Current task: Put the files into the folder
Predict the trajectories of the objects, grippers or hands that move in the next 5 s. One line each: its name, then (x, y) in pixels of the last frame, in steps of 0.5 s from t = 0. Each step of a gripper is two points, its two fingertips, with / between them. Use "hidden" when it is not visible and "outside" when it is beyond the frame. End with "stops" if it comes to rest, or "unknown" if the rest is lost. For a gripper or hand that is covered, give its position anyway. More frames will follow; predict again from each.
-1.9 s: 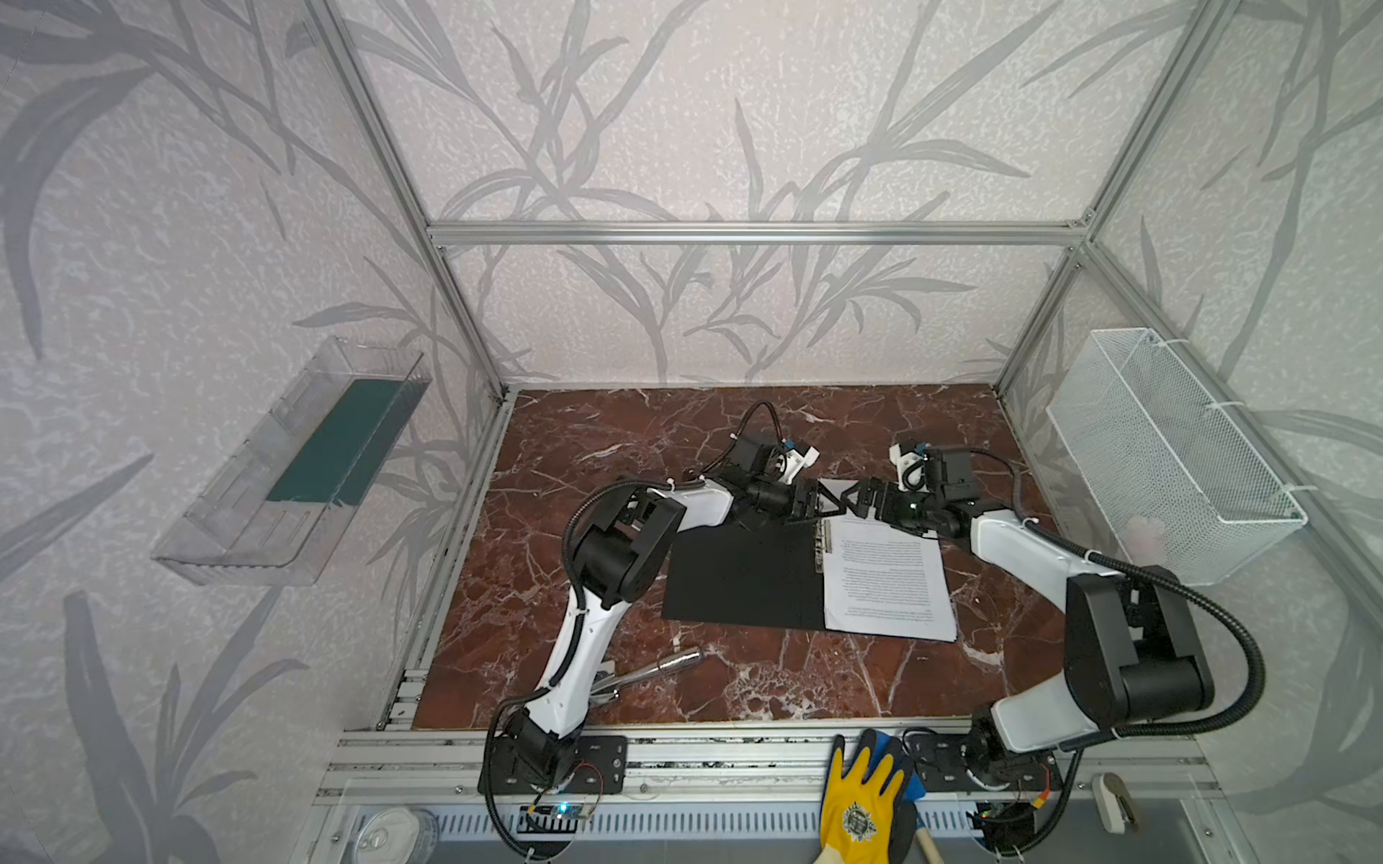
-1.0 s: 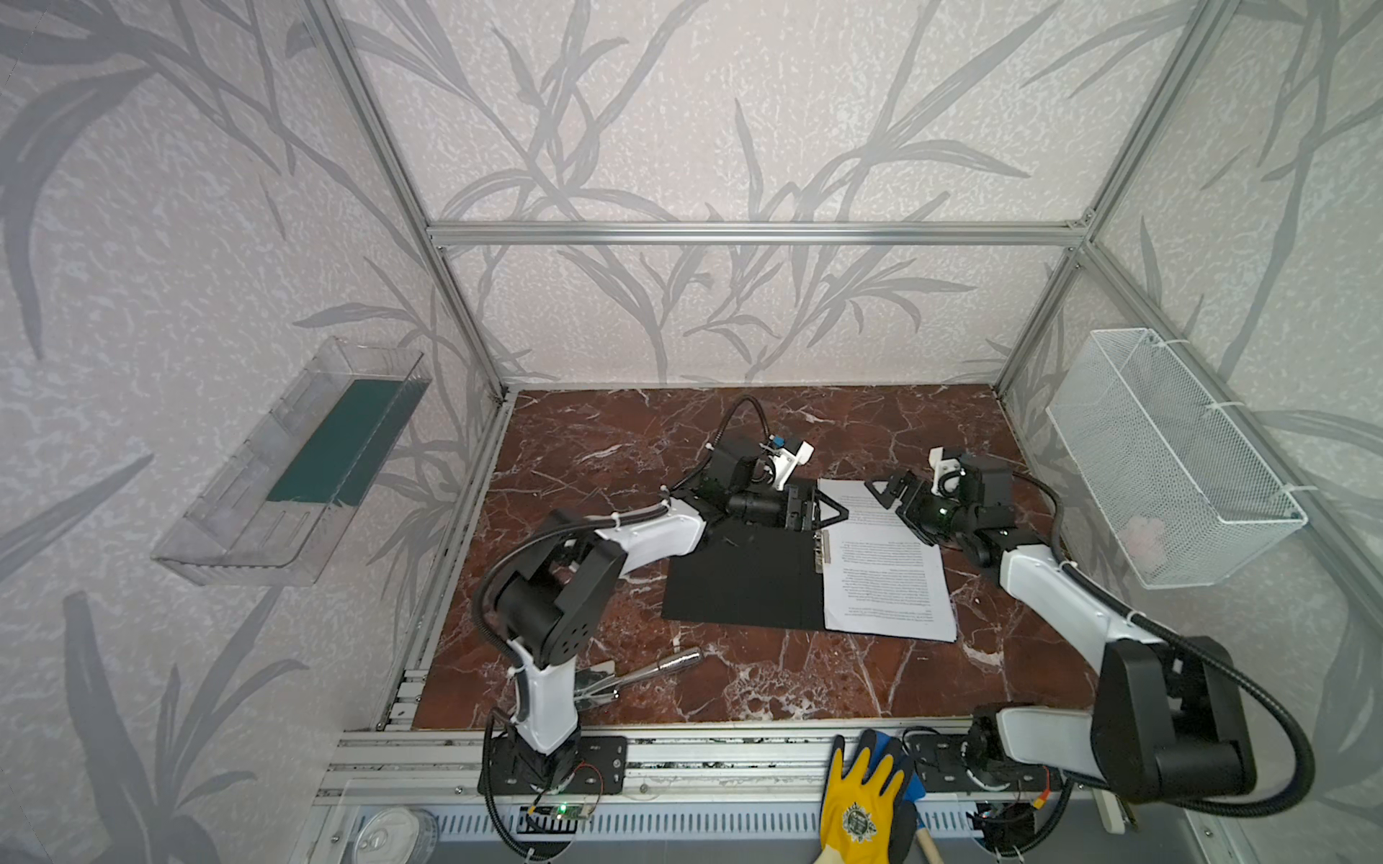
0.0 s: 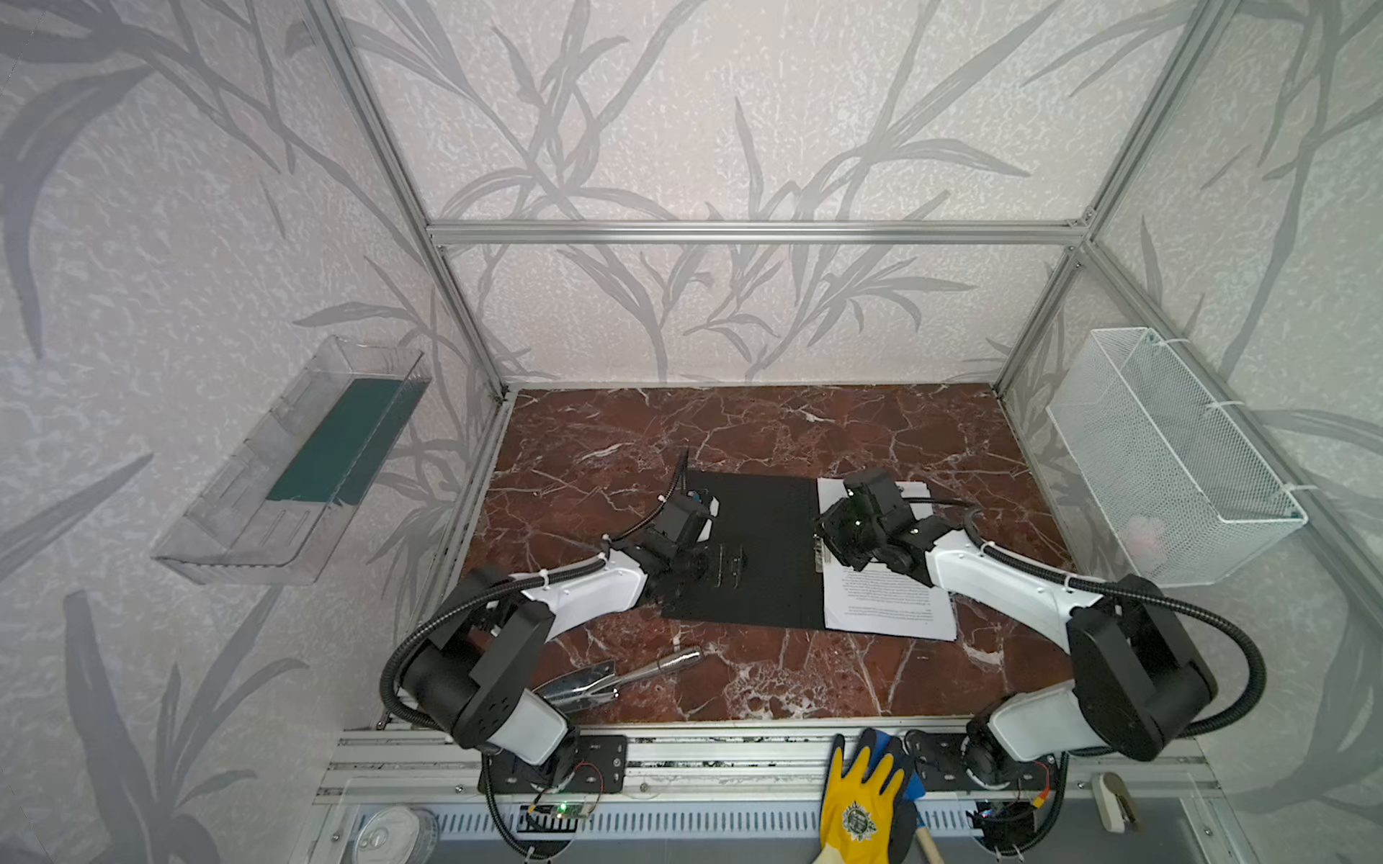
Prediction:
white printed paper sheets: (882, 559) (882, 559) (882, 559) (882, 559) (876, 544) (869, 527) (868, 524) (866, 517) (864, 517) (864, 533) (864, 530)
robot's left gripper: (702, 559)/(748, 564) (705, 563)/(750, 567) (707, 562)/(752, 566) (707, 562)/(752, 566) (705, 556)/(749, 556) (698, 545)/(741, 539) (694, 534)/(736, 525) (694, 532)/(736, 523) (685, 526)/(727, 516) (676, 521)/(718, 509) (676, 518)/(717, 507)

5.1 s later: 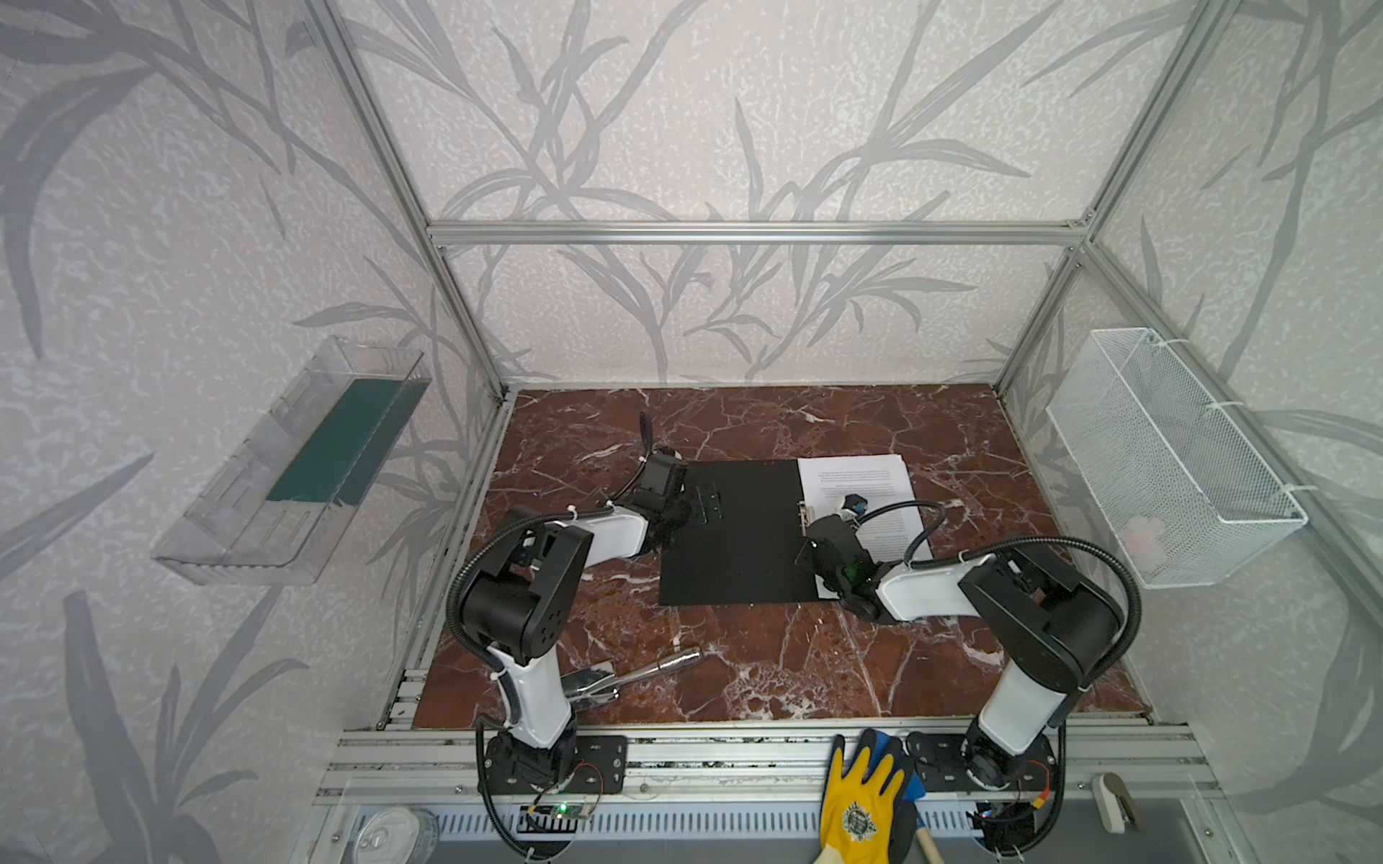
robot's left gripper: (676, 517)/(717, 505) (676, 517)/(717, 505) (677, 515)/(719, 504) (699, 535)/(735, 526) (650, 552)/(694, 538) (657, 567)/(701, 553) (669, 551)/(706, 530) (723, 511)/(761, 503) (848, 556)/(895, 561) (725, 525)/(769, 524) (534, 541)/(590, 518)
robot's right gripper: (813, 547)/(813, 547) (802, 549)/(805, 551) (794, 555)/(807, 559) (813, 495)/(857, 495) (896, 535)/(941, 554) (892, 545)/(931, 572) (892, 534)/(927, 559) (866, 540)/(899, 561) (907, 509)/(941, 536) (913, 515)/(947, 539) (910, 503)/(951, 520)

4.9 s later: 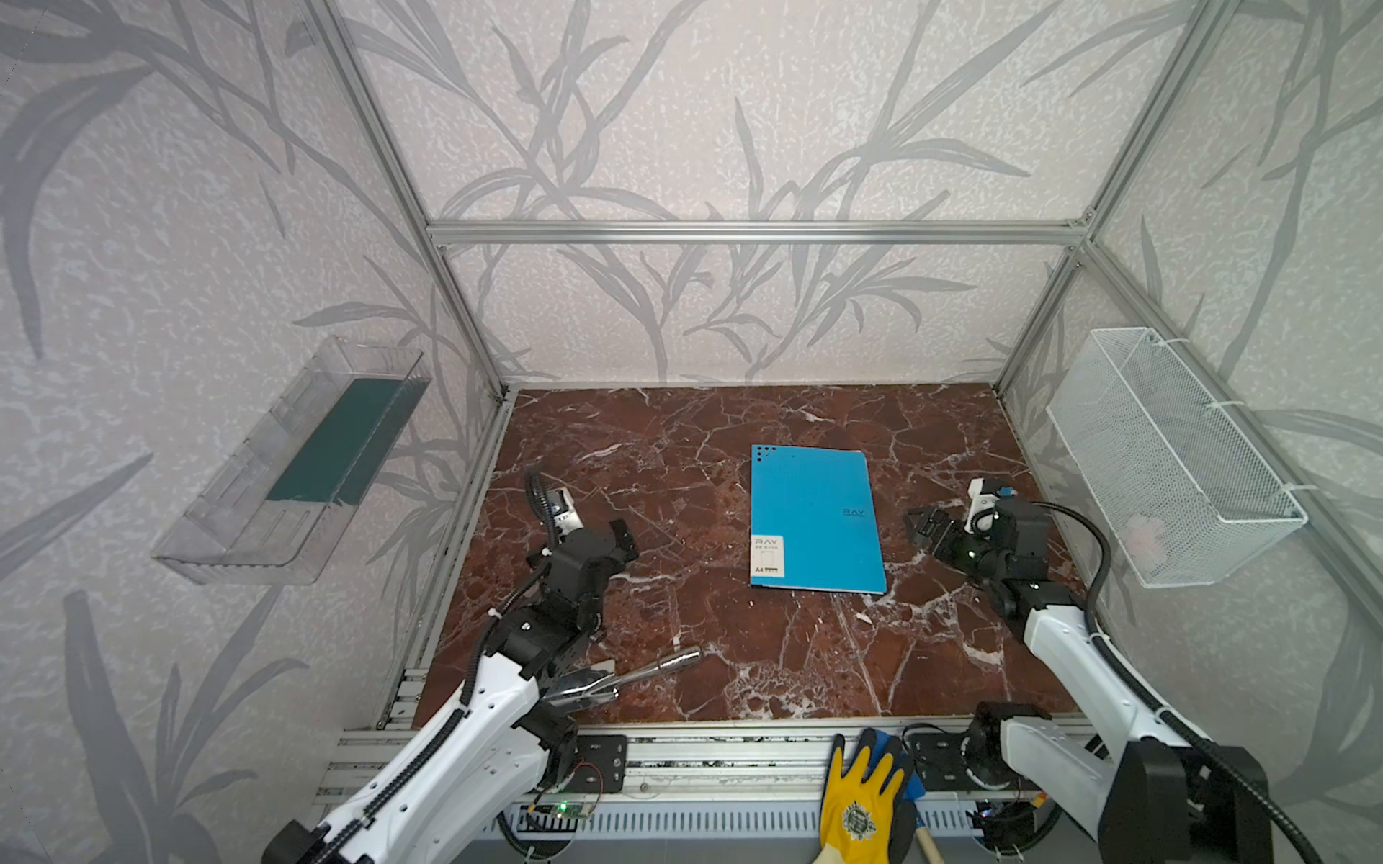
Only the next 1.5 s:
robot's left gripper: (561, 537)/(616, 516) (499, 539)/(551, 511) (527, 530)/(579, 515) (530, 509)/(582, 496)
robot's right gripper: (907, 513)/(944, 534) (917, 503)/(965, 512) (911, 513)/(960, 516) (888, 498)/(936, 494)

